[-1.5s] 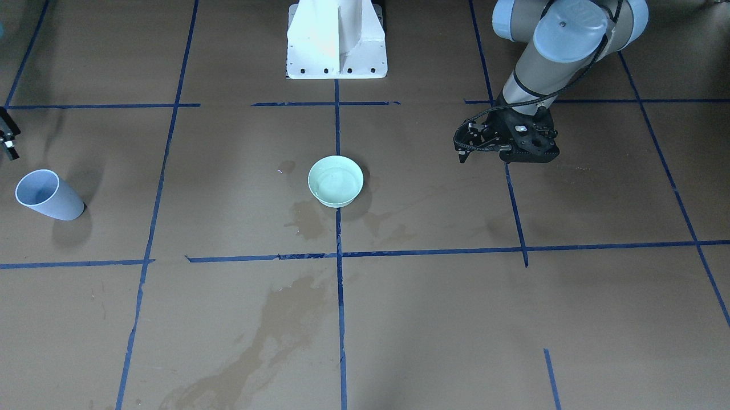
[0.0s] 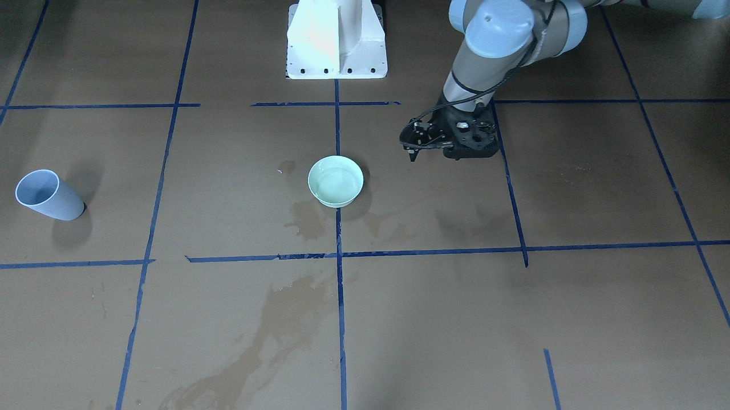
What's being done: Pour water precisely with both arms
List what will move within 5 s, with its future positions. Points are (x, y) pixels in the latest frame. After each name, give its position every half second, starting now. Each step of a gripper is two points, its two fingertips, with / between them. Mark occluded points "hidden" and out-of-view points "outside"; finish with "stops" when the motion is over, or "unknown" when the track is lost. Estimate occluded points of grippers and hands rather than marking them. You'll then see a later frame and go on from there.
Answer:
pale green bowl: (335, 181) (335, 181) (335, 181) (335, 181) (355, 182) (375, 182) (428, 181) (506, 176) (583, 172) (632, 170) (613, 175)
robot's left gripper: (451, 159)/(411, 160) (397, 173)/(359, 176) (374, 178)/(338, 183) (362, 182)/(347, 184) (355, 184)/(354, 184) (376, 186)/(375, 186) (454, 189)/(453, 189) (571, 194)/(570, 194) (645, 171)/(644, 171) (655, 181)/(654, 181) (629, 187)/(628, 187)

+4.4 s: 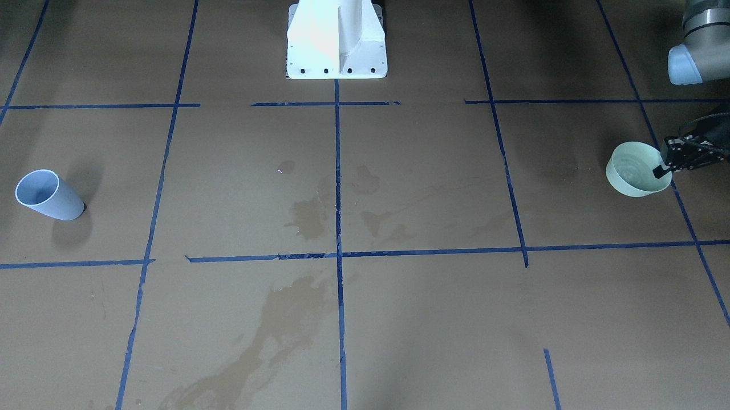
pale green bowl: (638, 169) (619, 174) (600, 179) (587, 182) stops
robot's left gripper: (655, 176)/(654, 176) (640, 185)/(639, 185) (608, 187)/(607, 187) (606, 186)/(599, 185) (622, 184)/(594, 180) (654, 183)/(623, 177) outside/(695, 161) outside outside outside outside

